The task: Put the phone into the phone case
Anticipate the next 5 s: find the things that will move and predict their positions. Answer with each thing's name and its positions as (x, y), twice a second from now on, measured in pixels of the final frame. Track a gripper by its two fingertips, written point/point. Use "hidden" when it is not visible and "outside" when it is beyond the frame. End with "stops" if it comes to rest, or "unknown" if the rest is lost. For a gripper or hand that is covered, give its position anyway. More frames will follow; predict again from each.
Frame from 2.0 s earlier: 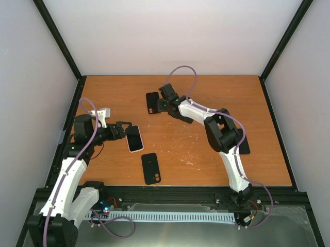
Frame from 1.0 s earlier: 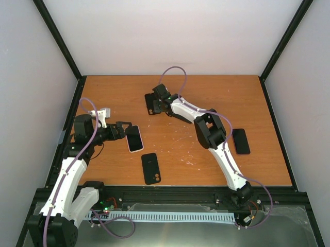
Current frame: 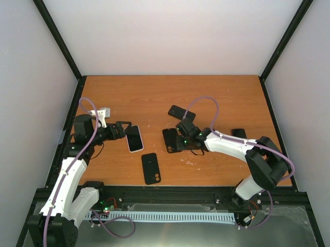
black phone case: (172, 140) (175, 145) stops
black phone with purple edge: (241, 141) (241, 141) (241, 141) (241, 141) (241, 141) (235, 144) (231, 147) (227, 150) (225, 150) (225, 149) (223, 144)
robot's right gripper: (181, 143)/(181, 143) (182, 144)/(191, 144) (207, 126)/(225, 133) (234, 121)/(248, 132) (234, 121)/(247, 131) (223, 122)/(236, 132) (198, 131)/(211, 137) (199, 132)/(213, 144) (222, 142)/(230, 160) (227, 142)/(232, 160) (225, 131)/(232, 146)

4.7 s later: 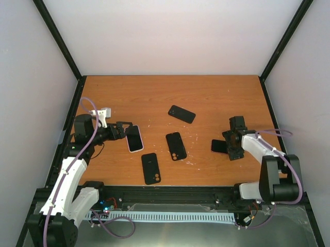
black phone with purple edge: (225, 147) (220, 142) (215, 137) (211, 135) (206, 136) (201, 137) (192, 139) (183, 142) (175, 145) stops
robot's right gripper: (227, 138)/(233, 155) (221, 127)/(230, 140) (207, 127)/(221, 135) (204, 133)/(219, 140) (205, 133)/(218, 139) (198, 138)/(211, 141) (175, 139)/(187, 138) (168, 148)/(179, 145) (169, 147)/(181, 145) (169, 147)/(181, 145) (170, 146)/(184, 145)

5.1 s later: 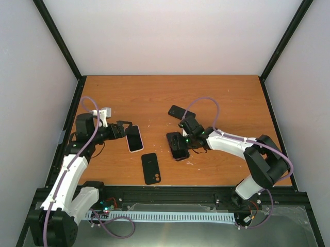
black phone case: (177, 147) (176, 147) (174, 147) (170, 149) stops
black phone with purple edge: (178, 145) (176, 145) (174, 146) (170, 147) stops
robot's left gripper: (118, 126)/(131, 124) (132, 131)/(140, 129) (140, 132)/(146, 130) (152, 141)/(158, 139) (158, 145)/(162, 144) (160, 147)/(164, 146) (163, 149)/(166, 149) (163, 150)/(167, 148) (161, 144)/(167, 143) (162, 138)/(166, 138) (166, 137)/(168, 137)
robot's right gripper: (170, 145)/(185, 144) (178, 144)/(189, 144) (175, 148)/(182, 150) (174, 150)/(178, 152) (174, 150)/(177, 151) (174, 150)/(177, 151) (174, 150)/(176, 151) (174, 150)/(178, 151) (177, 145)/(181, 146) (176, 141)/(178, 142) (177, 140)/(178, 141)

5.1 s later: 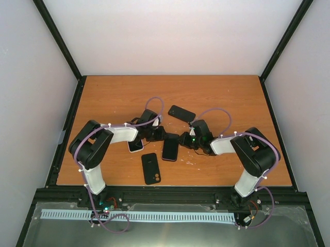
black phone case: (171, 147) (174, 147) (175, 148) (174, 148) (174, 149) (173, 150) (172, 150) (170, 145) (168, 136) (168, 137) (166, 139)
black phone with purple edge: (171, 147) (174, 147) (175, 148) (174, 148) (174, 149) (173, 149) (172, 149) (170, 145) (168, 135) (168, 137) (166, 139)
robot's left gripper: (165, 137)/(168, 137) (166, 140)/(172, 139) (165, 147)/(170, 146) (168, 150)/(170, 150) (167, 152)/(169, 151) (165, 153)/(168, 152) (165, 153)/(169, 153) (156, 138)/(162, 136) (155, 134)/(158, 134) (157, 132)/(158, 132) (158, 132)/(159, 132)
robot's right gripper: (176, 140)/(178, 141) (177, 137)/(180, 138) (179, 143)/(184, 145) (176, 142)/(181, 145) (177, 142)/(180, 146) (174, 145)/(176, 148) (174, 149)/(175, 150) (173, 145)/(173, 145) (172, 135)/(171, 135) (172, 137)/(172, 137) (170, 139)/(170, 140)

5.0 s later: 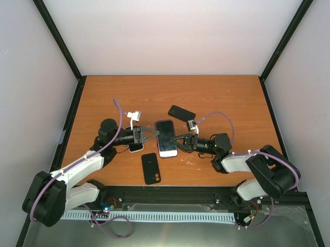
black phone case: (166, 139) (166, 139) (166, 134) (166, 132) (167, 130) (168, 129) (168, 132) (168, 137) (166, 139) (166, 143) (166, 146)
black phone with purple edge: (166, 139) (166, 139) (166, 133) (166, 132) (167, 130) (168, 129) (168, 131) (168, 137) (166, 139) (166, 143) (166, 146)
robot's left gripper: (159, 132)/(159, 132) (158, 134)/(159, 133) (159, 138)/(160, 138) (159, 138)/(160, 138) (159, 143)/(160, 141) (160, 143)/(161, 142) (159, 142)/(161, 140) (156, 131)/(157, 131) (158, 127)/(158, 127) (158, 131)/(158, 131) (157, 134)/(158, 135)
robot's right gripper: (170, 139)/(170, 140) (170, 139)/(169, 139) (169, 133)/(169, 134) (169, 133)/(169, 134) (170, 129)/(170, 130) (171, 129)/(171, 130) (171, 132)/(171, 132) (171, 138)/(171, 138) (169, 139)/(169, 139) (169, 132)/(170, 132) (170, 129)/(170, 129)

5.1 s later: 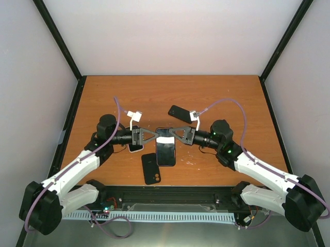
black phone case: (166, 147) (166, 146) (166, 145) (170, 137) (170, 134) (170, 132) (165, 132) (160, 131) (155, 133) stops
black phone with purple edge: (166, 147) (166, 146) (166, 145) (170, 136) (170, 134) (170, 132) (165, 132) (160, 131) (155, 133) stops
robot's left gripper: (158, 135)/(158, 135) (157, 134)/(158, 134) (157, 133)/(158, 133) (157, 142)/(158, 140) (158, 143)/(159, 141) (160, 142)/(160, 141) (157, 140)/(161, 138) (140, 134)/(153, 132) (134, 140)/(148, 137) (134, 148)/(148, 144) (142, 159)/(149, 156)
robot's right gripper: (170, 130)/(170, 130) (170, 134)/(172, 134) (172, 137)/(172, 137) (177, 130)/(178, 131) (177, 128)/(178, 128) (178, 126)/(178, 127) (176, 130)/(176, 130) (165, 126)/(166, 126) (156, 126)/(158, 127) (159, 125)/(167, 126) (163, 146)/(171, 147)

